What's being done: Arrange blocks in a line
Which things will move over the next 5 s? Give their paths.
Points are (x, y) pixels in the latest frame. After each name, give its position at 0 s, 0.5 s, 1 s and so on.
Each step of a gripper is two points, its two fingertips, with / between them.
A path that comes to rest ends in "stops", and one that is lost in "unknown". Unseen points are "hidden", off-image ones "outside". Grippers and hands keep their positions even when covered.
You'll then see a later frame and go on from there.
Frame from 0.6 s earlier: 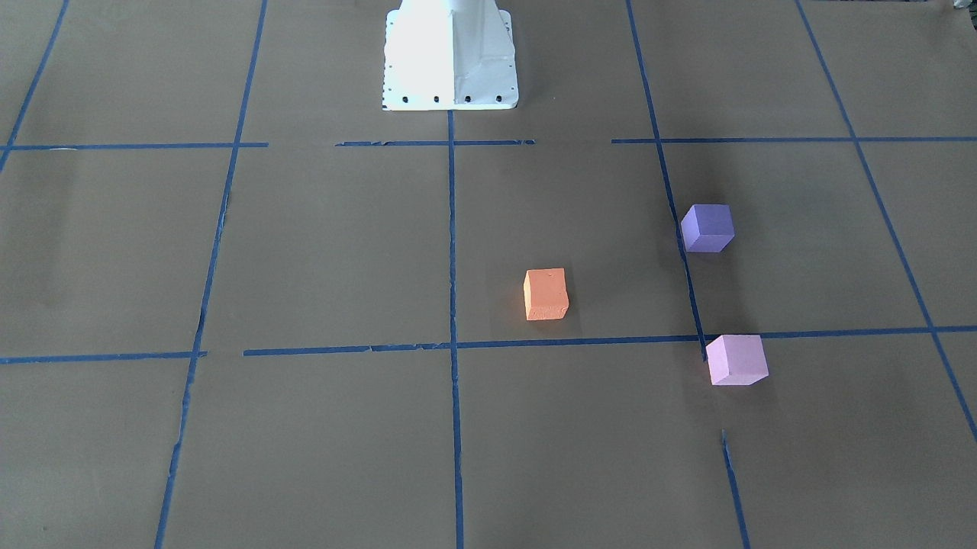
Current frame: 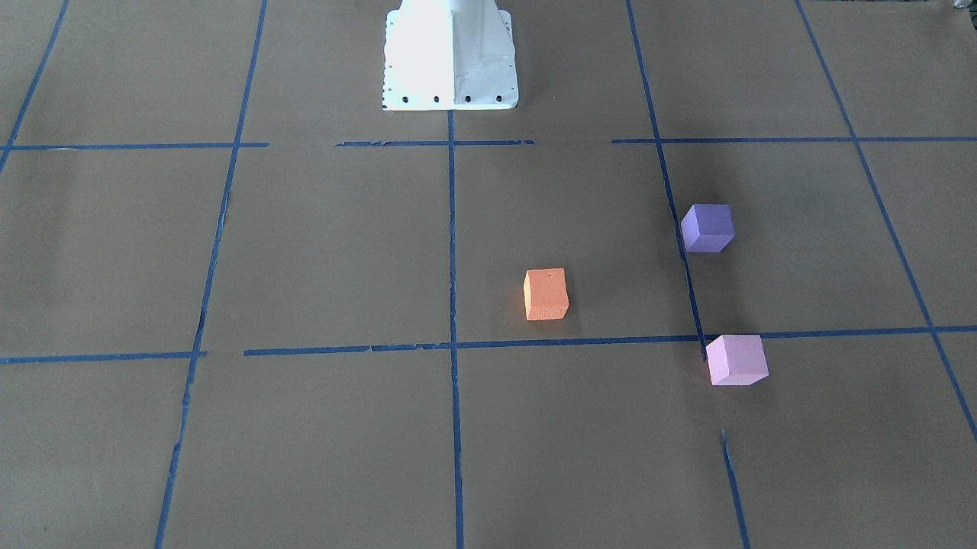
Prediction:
orange block: (545, 294) (545, 294) (545, 294) (545, 294) (545, 294) (545, 294) (558, 293) (606, 289) (654, 285) (698, 282) (726, 283)
robot's left gripper: outside outside outside/(918, 259) (780, 305)/(721, 295) (629, 310)/(573, 311) (579, 305)/(524, 309) (568, 297)/(515, 302) (557, 293)/(517, 296) (613, 280)/(581, 281) (720, 281)/(690, 281) (735, 284)/(705, 284)

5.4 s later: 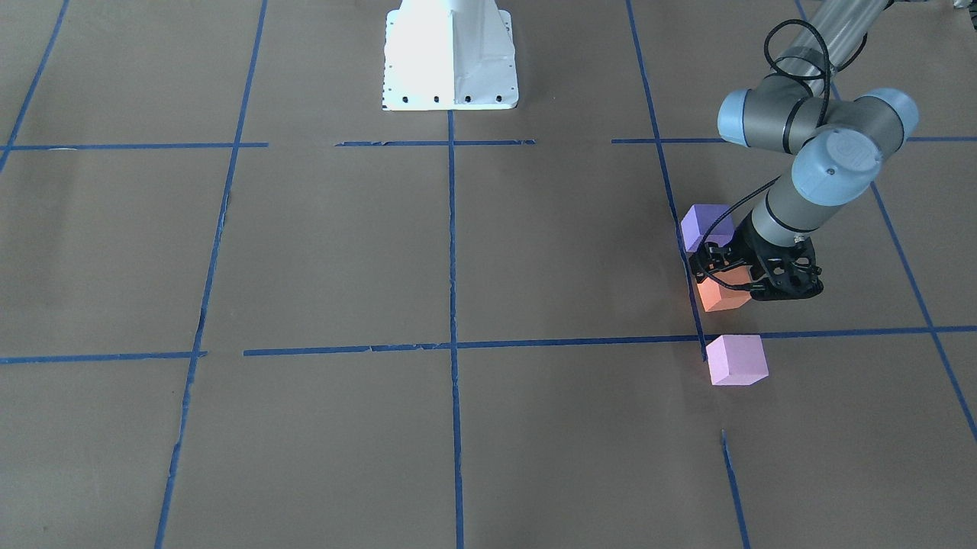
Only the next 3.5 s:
robot's left gripper: (748, 282)/(697, 284) (824, 289)/(765, 291) outside/(965, 250) outside stops

